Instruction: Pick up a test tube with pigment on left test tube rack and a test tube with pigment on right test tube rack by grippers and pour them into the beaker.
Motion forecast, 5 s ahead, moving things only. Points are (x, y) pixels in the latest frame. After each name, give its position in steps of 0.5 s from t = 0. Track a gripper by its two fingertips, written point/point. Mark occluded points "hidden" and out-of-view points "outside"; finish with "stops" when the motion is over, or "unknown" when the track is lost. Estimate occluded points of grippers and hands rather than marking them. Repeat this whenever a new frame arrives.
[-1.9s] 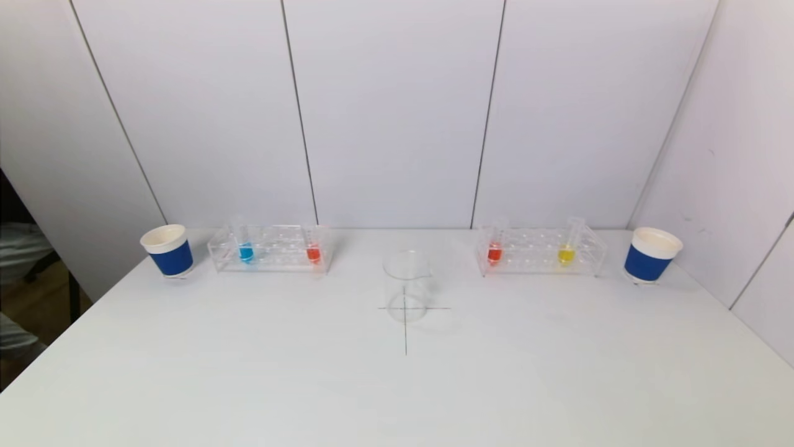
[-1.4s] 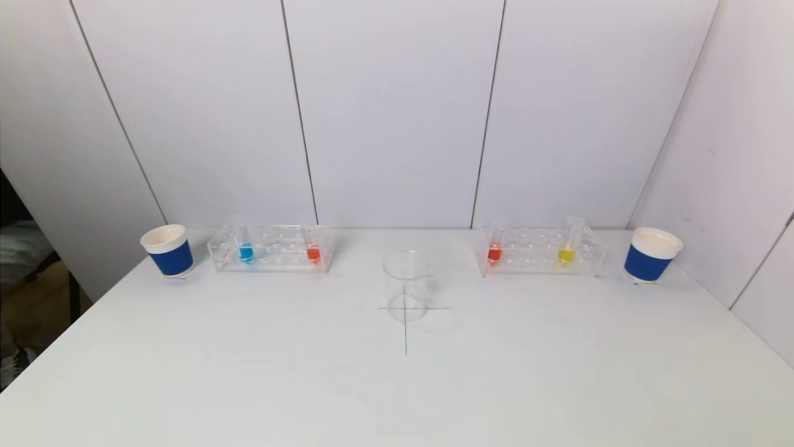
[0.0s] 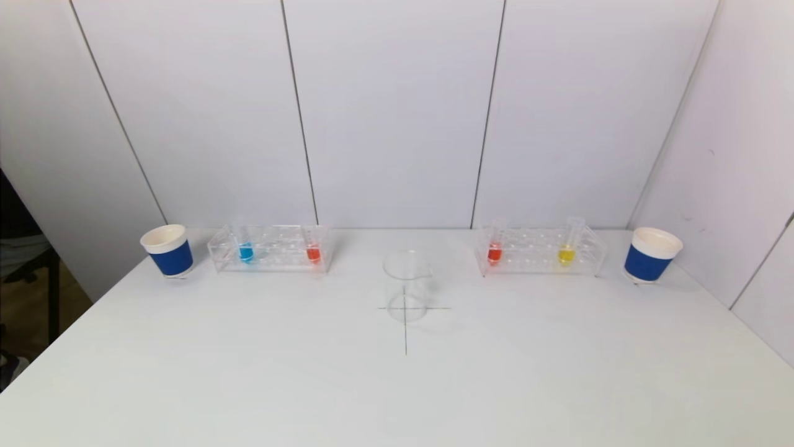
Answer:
robot's right gripper: outside outside outside (750, 366)/outside outside outside (734, 194)/(786, 175) (624, 163)/(679, 152) (577, 206)/(626, 193) (543, 218)/(588, 206) (521, 238)/(562, 225)

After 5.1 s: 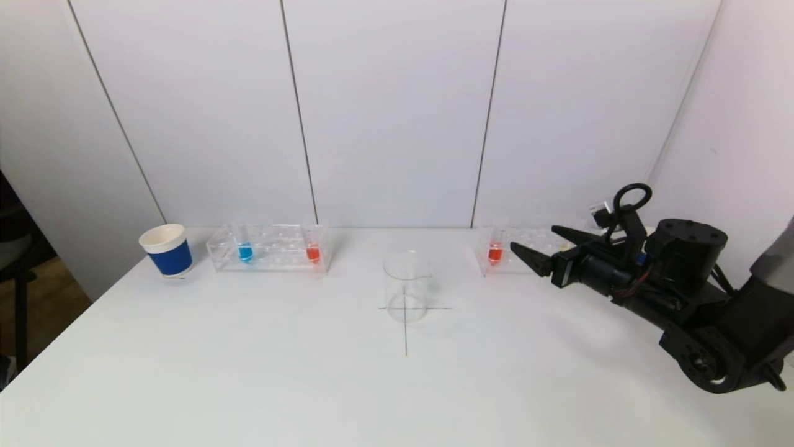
robot's right gripper: (518, 239)/(559, 226) (501, 243)/(540, 230) (492, 237)/(530, 226) (485, 228)/(522, 219) stops

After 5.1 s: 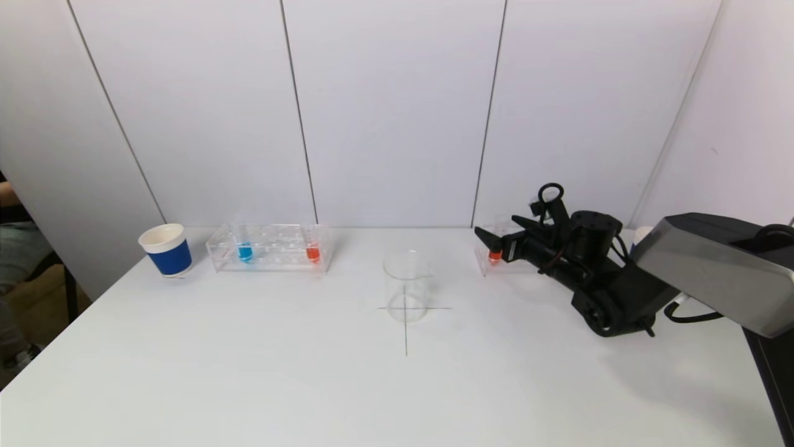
test tube with red pigment: (496, 242) (496, 242) (496, 242) (496, 242) (496, 242) (498, 241) (498, 240) (499, 236) (500, 225) (501, 214) (494, 197)
robot's right gripper: (481, 223)/(518, 215) (480, 224)/(516, 215) (480, 223)/(517, 214) (481, 221)/(517, 213) (489, 219)/(512, 214) (495, 218)/(505, 216) (494, 218)/(503, 216) (494, 214)/(504, 212) (496, 204)/(506, 202) (495, 190)/(506, 188) (487, 172)/(499, 168)

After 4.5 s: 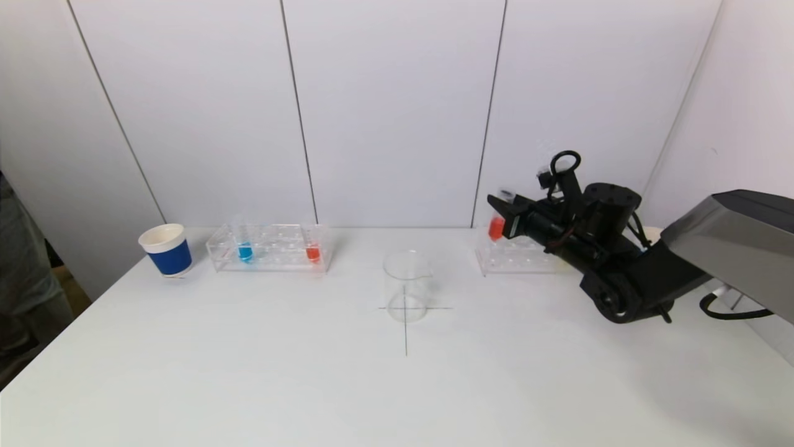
test tube with red pigment: (501, 215) (494, 198) (488, 181) (492, 163) (484, 158) (475, 163) (467, 170) (460, 178) (451, 189) (439, 199) (435, 204)
robot's right gripper: (495, 191)/(505, 189) (488, 173)/(500, 170) (477, 158)/(489, 152) (481, 137)/(494, 129) (470, 137)/(483, 128) (457, 146)/(470, 135) (441, 164)/(452, 152) (443, 164)/(454, 152) (437, 178)/(446, 165) (418, 188)/(427, 174) (415, 196)/(424, 182)

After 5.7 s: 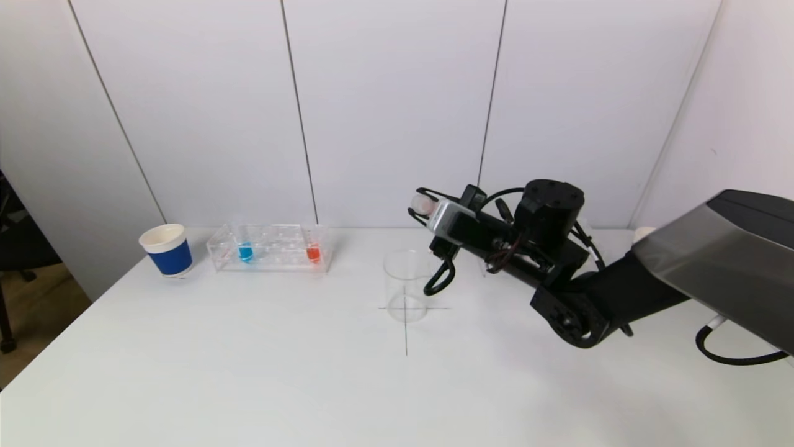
test tube with red pigment: (435, 209) (437, 212) (439, 216) (440, 217) (440, 217) (440, 220) (439, 222) (443, 228) stops
robot's right gripper: (415, 202)/(423, 188) (417, 202)/(424, 188) (422, 211)/(428, 198) (424, 213)/(430, 199) (424, 213)/(430, 200) (423, 217)/(428, 203) (422, 222)/(426, 208) (425, 229)/(429, 216) stops

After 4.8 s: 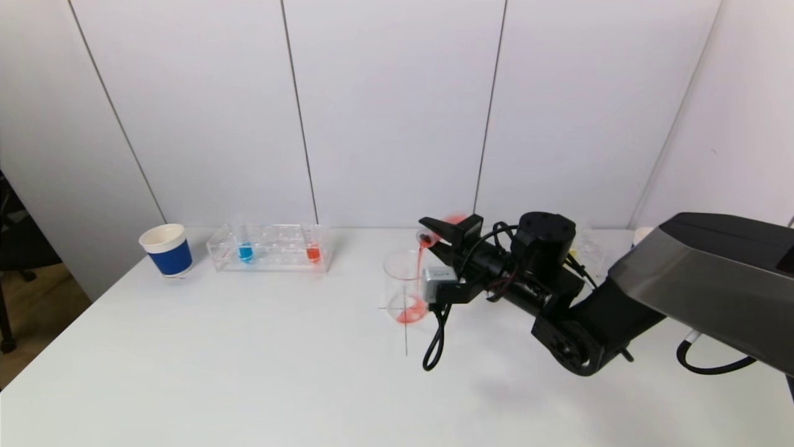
test tube with red pigment: (442, 230) (441, 230) (440, 230) (440, 230) (440, 230) (441, 230) (441, 227) (441, 221) (455, 209) (482, 177) (511, 153)
robot's right gripper: (425, 230)/(426, 217) (424, 228)/(425, 215) (423, 225)/(424, 212) (424, 228)/(424, 216) (424, 232)/(423, 220) (426, 232)/(424, 220) (426, 231)/(424, 219) (426, 219)/(428, 206) (443, 201)/(451, 187) (471, 165)/(484, 152) (503, 129)/(521, 120)

